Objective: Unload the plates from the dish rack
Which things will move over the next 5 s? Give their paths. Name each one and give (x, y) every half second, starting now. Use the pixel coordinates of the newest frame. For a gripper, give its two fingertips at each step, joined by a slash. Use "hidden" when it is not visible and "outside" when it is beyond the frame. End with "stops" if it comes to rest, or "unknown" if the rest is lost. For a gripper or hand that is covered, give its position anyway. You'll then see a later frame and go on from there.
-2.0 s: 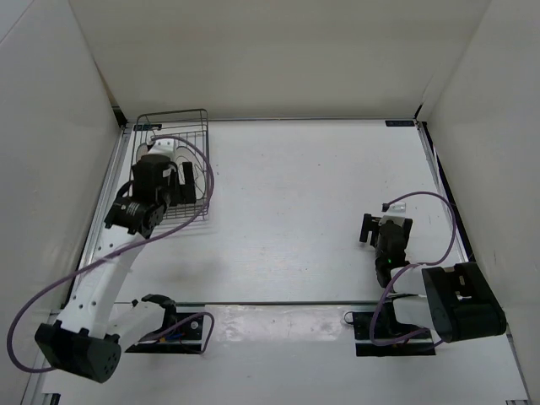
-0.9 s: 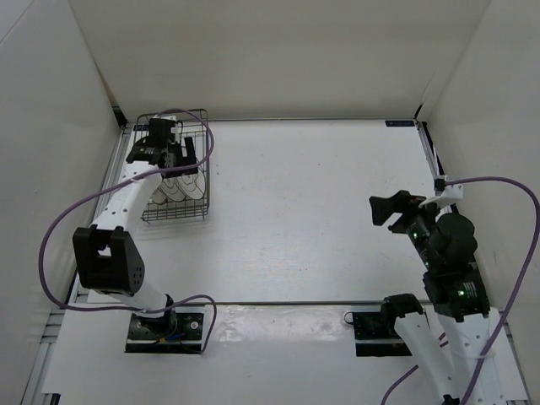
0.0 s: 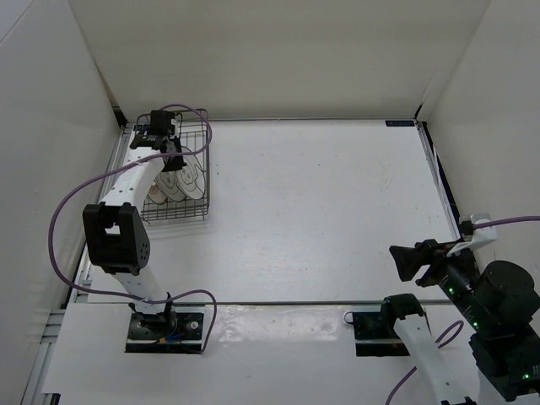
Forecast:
white dark-rimmed plate: (190, 173) (187, 165) (210, 149) (256, 171) (280, 200) (302, 227) stops
left gripper: (175, 142)/(179, 140) (175, 136)/(180, 134) (191, 145)/(195, 142) (233, 172)/(238, 169) (259, 199)/(263, 196) (282, 223)/(286, 217) (280, 219)/(285, 190) (234, 136)/(248, 133) (158, 128)/(170, 124) (160, 137)/(173, 134) (162, 144)/(170, 142)
right gripper: (402, 280)/(418, 284) (402, 283)/(418, 288) (410, 294)/(426, 299) (422, 307)/(439, 312) (423, 307)/(440, 313) (423, 307)/(440, 313) (422, 307)/(438, 312) (421, 308)/(437, 313) (416, 309)/(432, 314) (411, 308)/(428, 313) (409, 307)/(426, 311)

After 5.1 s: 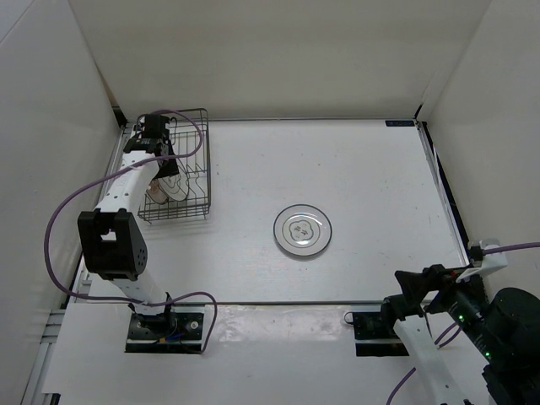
white dark-rimmed plate: (172, 174) (174, 174) (177, 171) (189, 141) (226, 125) (285, 198) (299, 221) (302, 224) (301, 227) (302, 232) (302, 232)
orange sunburst plate: (152, 173) (152, 173) (155, 173) (164, 172) hidden (165, 172) stops
wire dish rack: (171, 165) (171, 165) (173, 165) (182, 164) stops
left gripper: (162, 145)/(170, 143) (164, 148)/(168, 146) (173, 147)/(177, 145) (183, 137)/(188, 136) (208, 154)/(213, 152) (256, 201)/(261, 198) (272, 218)/(276, 214) (279, 219)/(282, 214) (286, 221)/(289, 204) (279, 212)/(294, 185) (205, 137)/(220, 135)

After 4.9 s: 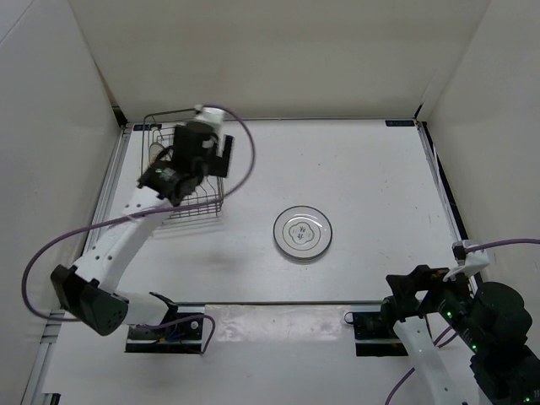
orange sunburst plate: (165, 172) (165, 172) (166, 173) (167, 168) (169, 153) (188, 148) (233, 204) (233, 264) (230, 269) stops
left gripper: (214, 138)/(230, 136) (148, 136)/(162, 133) (154, 146)/(161, 144) (158, 149)/(162, 147) (160, 143)/(164, 141) (172, 162)/(178, 159) (197, 204)/(202, 199) (202, 259)/(206, 254) (191, 227)/(201, 223) (187, 219)/(201, 216) (186, 229)/(201, 227)
right gripper: (400, 308)/(418, 311) (400, 309)/(418, 312) (399, 308)/(417, 312) (398, 308)/(417, 312) (398, 309)/(417, 312) (398, 309)/(417, 312) (398, 310)/(417, 313) (397, 310)/(416, 313) (398, 310)/(417, 314) (394, 299)/(410, 302) (393, 286)/(401, 289)

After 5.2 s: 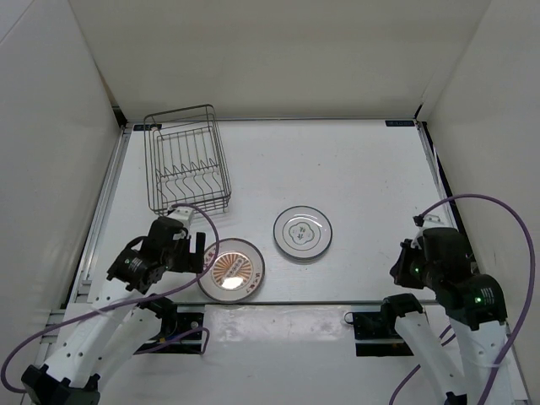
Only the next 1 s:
right gripper: (394, 282)/(398, 284) (379, 277)/(392, 280) (368, 277)/(391, 279)

